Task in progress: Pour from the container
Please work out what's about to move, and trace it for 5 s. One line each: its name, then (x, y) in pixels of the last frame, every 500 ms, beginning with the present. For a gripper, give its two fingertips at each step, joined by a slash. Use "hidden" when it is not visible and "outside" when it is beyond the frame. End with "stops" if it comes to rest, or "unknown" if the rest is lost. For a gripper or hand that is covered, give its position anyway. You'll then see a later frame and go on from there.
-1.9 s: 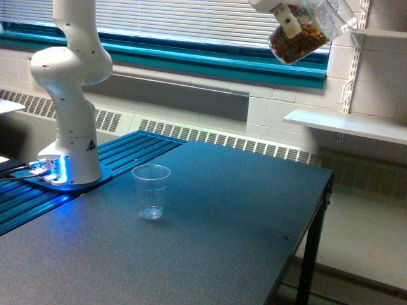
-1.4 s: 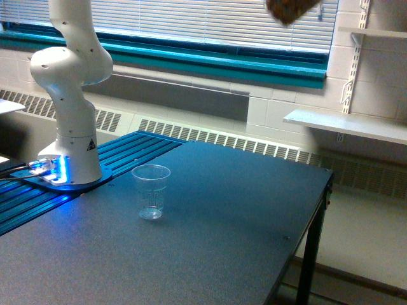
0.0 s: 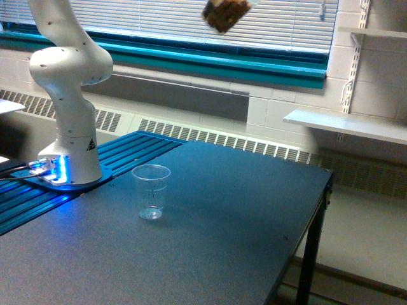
clear glass container: (233, 8) (199, 54) (185, 106) (166, 130) (162, 128) (159, 127) stops
pile of brown nuts: (226, 14) (189, 64) (176, 114) (158, 136) (154, 134) (151, 132) stops
white robot gripper: (218, 4)/(232, 1) (180, 57)/(200, 51) (166, 114)/(185, 105) (149, 139)/(168, 129) (144, 138)/(165, 128) (140, 136)/(161, 127) stops

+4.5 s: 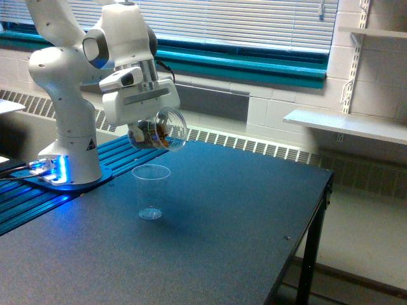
clear glass container: (158, 130) (158, 130) (158, 130) (175, 126) (203, 120) (216, 115) (205, 111) (192, 112) (185, 113) (181, 113) (174, 112)
pile of brown nuts: (149, 135) (149, 135) (149, 135) (166, 132) (195, 127) (207, 122) (196, 118) (183, 119) (176, 119) (172, 119) (166, 117)
white robot gripper: (139, 139)/(160, 129) (140, 139)/(160, 129) (140, 139)/(160, 129) (158, 135)/(177, 125) (188, 129)/(204, 119) (201, 123)/(216, 114) (190, 118)/(205, 110) (177, 119)/(192, 111) (169, 121)/(185, 113) (164, 121)/(181, 113) (157, 119)/(175, 111)

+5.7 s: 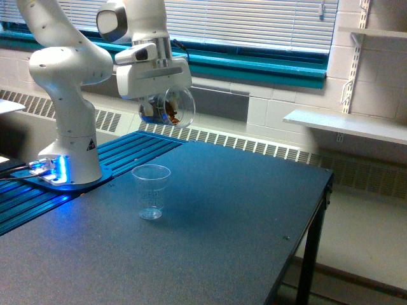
clear glass container: (167, 107) (169, 104) (169, 102) (165, 104) (161, 106) (159, 107) (158, 106) (155, 104) (155, 105) (155, 105) (163, 105)
pile of brown nuts: (162, 111) (162, 109) (162, 108) (159, 108) (157, 109) (156, 110) (155, 109) (153, 108) (153, 108) (154, 109) (163, 110)
white robot gripper: (149, 114)/(168, 106) (151, 111)/(169, 103) (152, 109)/(170, 101) (147, 111)/(166, 103) (143, 112)/(162, 104) (140, 113)/(160, 105) (139, 112)/(159, 104) (135, 110)/(156, 101) (135, 111)/(157, 101) (135, 111)/(157, 100) (143, 111)/(165, 99)

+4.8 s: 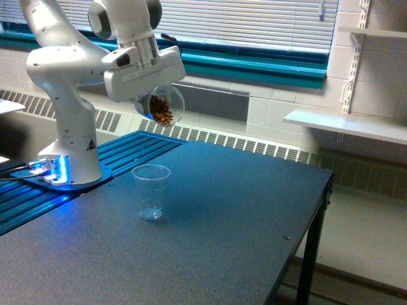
clear glass container: (160, 104) (167, 105) (169, 107) (163, 105) (158, 107) (155, 115) (149, 128) (148, 135) (147, 142) (147, 147) (146, 147)
pile of brown nuts: (160, 109) (169, 111) (170, 112) (164, 112) (160, 114) (156, 122) (149, 135) (148, 145) (147, 154) (148, 168) (152, 186)
white robot gripper: (140, 111)/(162, 99) (148, 112)/(169, 100) (151, 114)/(171, 101) (144, 111)/(165, 100) (139, 113)/(161, 102) (136, 120)/(158, 111) (129, 132)/(154, 122) (129, 140)/(153, 129) (129, 147)/(153, 136) (128, 151)/(153, 140) (127, 151)/(152, 140)

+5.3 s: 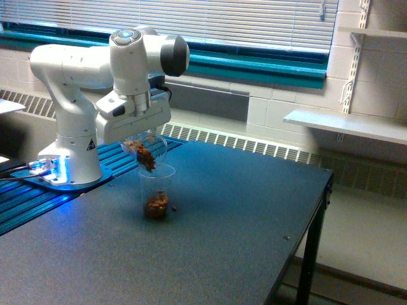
pile of brown nuts: (153, 194) (155, 200) stops

